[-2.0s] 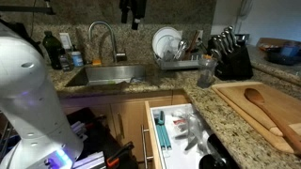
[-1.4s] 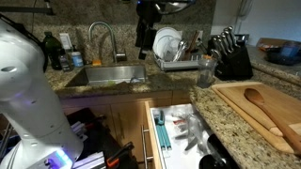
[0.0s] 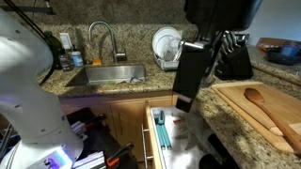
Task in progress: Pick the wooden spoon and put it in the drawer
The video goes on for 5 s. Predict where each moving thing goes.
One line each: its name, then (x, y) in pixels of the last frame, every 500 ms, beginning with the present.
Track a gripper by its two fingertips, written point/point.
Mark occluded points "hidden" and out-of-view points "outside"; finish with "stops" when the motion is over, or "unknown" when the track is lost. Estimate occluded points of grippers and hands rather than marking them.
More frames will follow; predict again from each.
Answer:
black robot gripper: (182, 110)/(200, 84) (261, 88)/(273, 68) (274, 101)/(293, 84) (289, 107)/(299, 89) outside (296, 117)/(299, 110) outside (296, 108)/(299, 108) (279, 113)/(298, 111) (268, 116)/(289, 114) (264, 126)/(286, 123)

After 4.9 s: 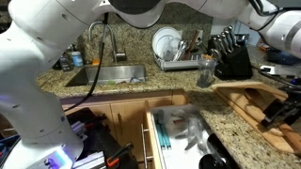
wooden spoon: (275, 118) (274, 120) (267, 119) (269, 104) (247, 80) (233, 79) (216, 79) (198, 80) (178, 85) (159, 98) (153, 109)
black robot gripper: (264, 126)/(286, 123) (265, 128)/(283, 123) (271, 127)/(277, 123) (280, 115)/(284, 112) (249, 84)/(253, 81) (235, 84)/(239, 81) (218, 83)/(222, 81) (199, 83)/(203, 81) (179, 86)/(183, 85) (158, 97)/(163, 97) (149, 105)/(155, 109)

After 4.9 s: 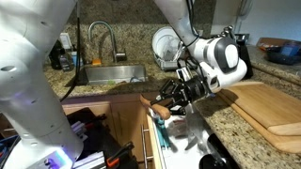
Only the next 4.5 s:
wooden spoon: (155, 107) (146, 114) (154, 118) (171, 120) (217, 118) (231, 106) (225, 107) (220, 107) (210, 118) (192, 144)
black robot gripper: (152, 103)/(158, 107) (142, 109)/(149, 116) (146, 115)/(152, 127) (161, 120)/(170, 129) (203, 121)/(216, 132) (221, 105)/(236, 112) (218, 103)/(230, 108) (215, 102)/(224, 105) (212, 100)/(225, 103) (211, 97)/(234, 103)

